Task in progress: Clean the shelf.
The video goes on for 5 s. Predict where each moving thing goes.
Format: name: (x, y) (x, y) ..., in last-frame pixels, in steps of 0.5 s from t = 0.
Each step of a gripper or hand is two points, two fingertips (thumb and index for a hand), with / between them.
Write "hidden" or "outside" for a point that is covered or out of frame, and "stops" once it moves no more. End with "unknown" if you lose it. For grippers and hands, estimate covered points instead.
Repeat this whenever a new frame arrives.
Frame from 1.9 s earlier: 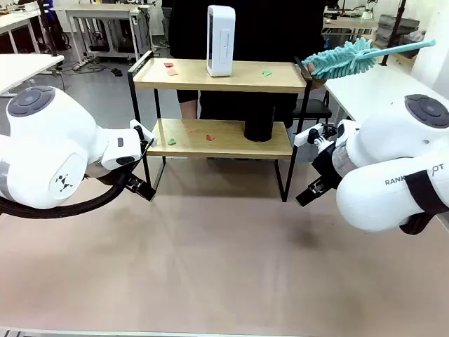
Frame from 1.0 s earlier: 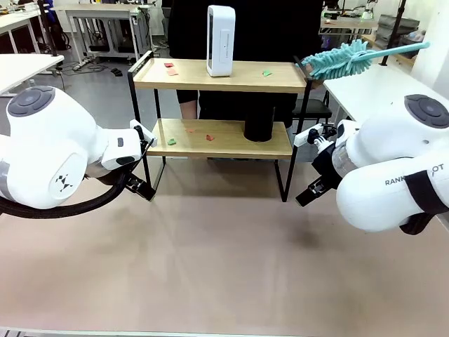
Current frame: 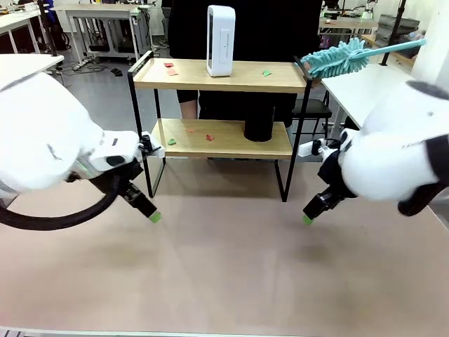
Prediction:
teal microfiber duster: (351, 56) (352, 54) (353, 55) (354, 59) (363, 86) (371, 97) (380, 104) (384, 109) (383, 108) stops
left gripper: (155, 222)/(160, 216) (28, 138)/(27, 145) outside outside outside outside outside outside outside outside outside
right gripper: (307, 223)/(304, 218) outside outside outside outside outside outside outside outside outside (446, 87)/(435, 130)
hand on the left: (197, 149)/(192, 160) (197, 149)/(192, 160) (196, 149)/(192, 160) (198, 149)/(193, 160) (200, 149)/(195, 160) (202, 149)/(198, 160) (204, 148)/(201, 160) stops
hand on the right: (319, 60)/(307, 63) (320, 60)/(307, 63) (320, 60)/(308, 63) (322, 62)/(309, 65) (333, 70)/(322, 79) (341, 77)/(332, 88) (348, 84)/(342, 94) (351, 89)/(347, 99) (350, 88)/(347, 97) stops

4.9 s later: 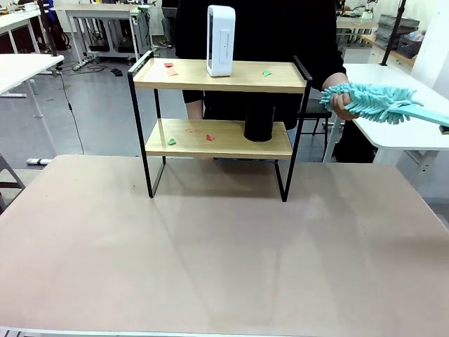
teal microfiber duster: (383, 105) (383, 105) (383, 106) (383, 105) (383, 105) (382, 104) (399, 95) (415, 86) (424, 103) (433, 119) (438, 129)
right gripper: (448, 86)/(440, 128) (434, 93)/(416, 138) (415, 86)/(405, 133) (412, 94)/(405, 128) (409, 103)/(405, 124) (405, 112)/(405, 120) (425, 108)/(425, 117) (445, 105)/(445, 113) outside outside outside
hand on the left: (206, 148)/(203, 159) (206, 148)/(203, 159) (204, 148)/(202, 159) (204, 148)/(202, 159) (204, 148)/(201, 159) (203, 147)/(201, 159) (201, 148)/(198, 159) (199, 148)/(195, 159) (194, 148)/(190, 159) (189, 148)/(186, 159) (205, 132)/(200, 143)
hand on the right: (350, 86)/(346, 95) (350, 85)/(346, 95) (349, 86)/(345, 95) (349, 85)/(345, 95) (348, 84)/(344, 94) (347, 83)/(344, 93) (351, 106)/(342, 116) (354, 128)/(340, 139) (328, 136)/(320, 147) (301, 143)/(301, 154) (286, 147)/(290, 158)

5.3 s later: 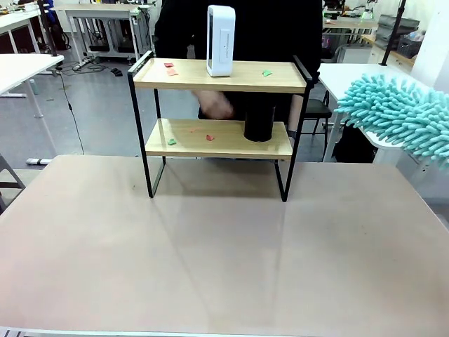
teal microfiber duster: (438, 129) (438, 129) (438, 129) (438, 129) (438, 129) (436, 145) (416, 165) (365, 168) (326, 162) (319, 159) (291, 148)
black cylindrical cup: (259, 121) (259, 120) (247, 72) (236, 25) (231, 24) (225, 23) (228, 22) (242, 20) (246, 18) (241, 17) (241, 17)
right gripper: outside outside outside outside outside outside outside (401, 208)/(406, 215) (346, 197)/(351, 202) (341, 196)/(345, 200) (308, 181)/(312, 184)
hand on the left: (232, 108)/(226, 119) (257, 96)/(246, 110) (240, 56)/(243, 66) (223, 15)/(241, 22) (217, 14)/(235, 21) (210, 12)/(228, 19) (212, 9)/(231, 13) (223, 8)/(244, 7) (226, 6)/(248, 5) (222, 6)/(242, 4) (222, 6)/(242, 4)

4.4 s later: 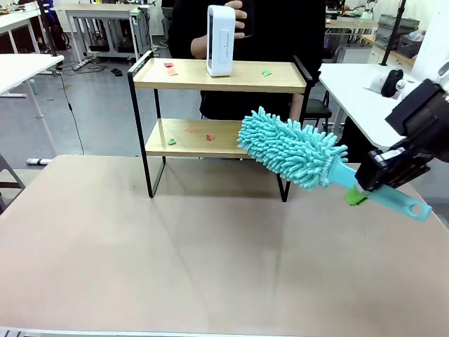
teal microfiber duster: (325, 161) (297, 150) (269, 139) (250, 133) (236, 133) (220, 137) (209, 145) (211, 150) (221, 153) (249, 156) (299, 159)
black cylindrical cup: (241, 17) (241, 17) (241, 17) (241, 17) (241, 17) (241, 17) (241, 18) (240, 18) (240, 19) (240, 20) (241, 32)
green paper scrap: (172, 142) (172, 142) (172, 142) (172, 142) (172, 142) (172, 142) (164, 151) (158, 165) (155, 180) (154, 185) (154, 185)
orange paper scrap: (191, 130) (191, 130) (191, 130) (191, 130) (186, 131) (174, 134) (170, 167) (174, 194) (180, 204) (182, 208) (182, 208)
red paper scrap: (210, 138) (210, 138) (210, 138) (210, 138) (204, 139) (189, 143) (163, 147) (154, 165) (162, 193) (165, 204) (165, 204)
right gripper: (347, 199)/(351, 203) (314, 184)/(318, 187) (281, 170)/(285, 172) (261, 162)/(265, 164) (250, 162)/(254, 164) (239, 166)/(243, 167) (237, 173)/(241, 173) (248, 177)/(253, 177) (265, 178)/(269, 177) (297, 185)/(302, 185) (332, 194)/(337, 195)
hand on the left: (222, 6)/(242, 4) (222, 6)/(242, 4) (222, 6)/(241, 4) (222, 6)/(242, 4) (222, 6)/(243, 5) (222, 7)/(243, 5) (222, 7)/(243, 6) (222, 8)/(242, 7) (222, 8)/(242, 7) (222, 9)/(242, 9) (226, 19)/(244, 21)

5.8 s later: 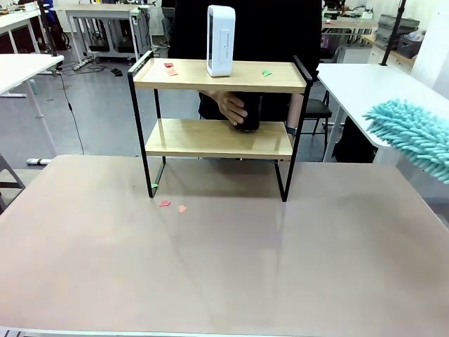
teal microfiber duster: (446, 155) (445, 158) (444, 159) (445, 159) (445, 159) (445, 153) (440, 102) (405, 41) (364, 47) (349, 47) (319, 54)
white rectangular device: (221, 41) (221, 41) (221, 40) (222, 39) (222, 31) (216, 13) (206, 24) (203, 26) (213, 17) (230, 12) (238, 11)
right gripper: outside outside outside outside outside outside outside outside (381, 81)/(387, 88) (366, 77)/(373, 83) (335, 80)/(341, 84)
hand on the left: (246, 90)/(244, 105) (246, 93)/(245, 111) (244, 80)/(238, 92) (241, 56)/(226, 55) (236, 28)/(218, 21) (224, 7)/(217, 6) (213, 16)/(204, 12) (208, 16)/(201, 13) (219, 7)/(213, 4) (236, 4)/(231, 1) (243, 3)/(239, 1)
hand on the right: (286, 144)/(288, 157) (286, 144)/(288, 157) (285, 144)/(288, 157) (285, 144)/(287, 157) (284, 144)/(286, 156) (277, 143)/(280, 156) (269, 144)/(271, 156) (267, 144)/(270, 157) (272, 143)/(275, 156) (280, 144)/(283, 157) (285, 146)/(288, 158)

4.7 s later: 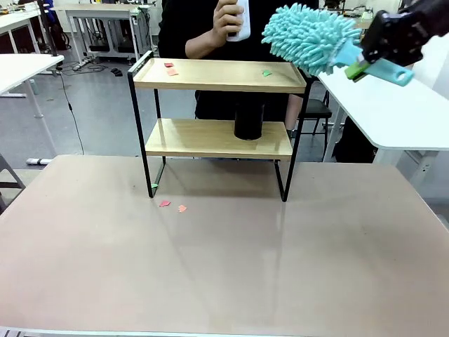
teal microfiber duster: (330, 47) (312, 59) (283, 61) (252, 62) (224, 62) (227, 67) (235, 69) (239, 61) (278, 61) (371, 56) (403, 87)
red paper scrap: (169, 65) (169, 65) (165, 65) (161, 67) (154, 69) (138, 79) (147, 173) (154, 235) stops
orange paper scrap: (172, 72) (172, 72) (171, 72) (169, 72) (166, 74) (152, 100) (153, 212) stops
green paper scrap: (267, 73) (264, 73) (237, 73) (205, 74) (177, 75) (177, 107) (231, 199) stops
right gripper: (347, 74)/(354, 79) (327, 83)/(333, 88) (303, 85)/(309, 88) (278, 84)/(284, 87) (257, 84)/(264, 86) (277, 86)/(283, 87) (298, 88)/(302, 90) (302, 84)/(306, 86) (335, 87)/(339, 90) (413, 88)/(413, 95) (436, 121)/(437, 127)
hand on the left: (242, 3)/(238, 0) (244, 3)/(240, 1) (244, 4)/(240, 2) (243, 4)/(239, 2) (243, 5)/(239, 3) (243, 5)/(239, 2) (243, 5)/(239, 2) (243, 5)/(238, 2) (242, 4)/(237, 2) (240, 2)/(235, 0) (236, 3)/(227, 0)

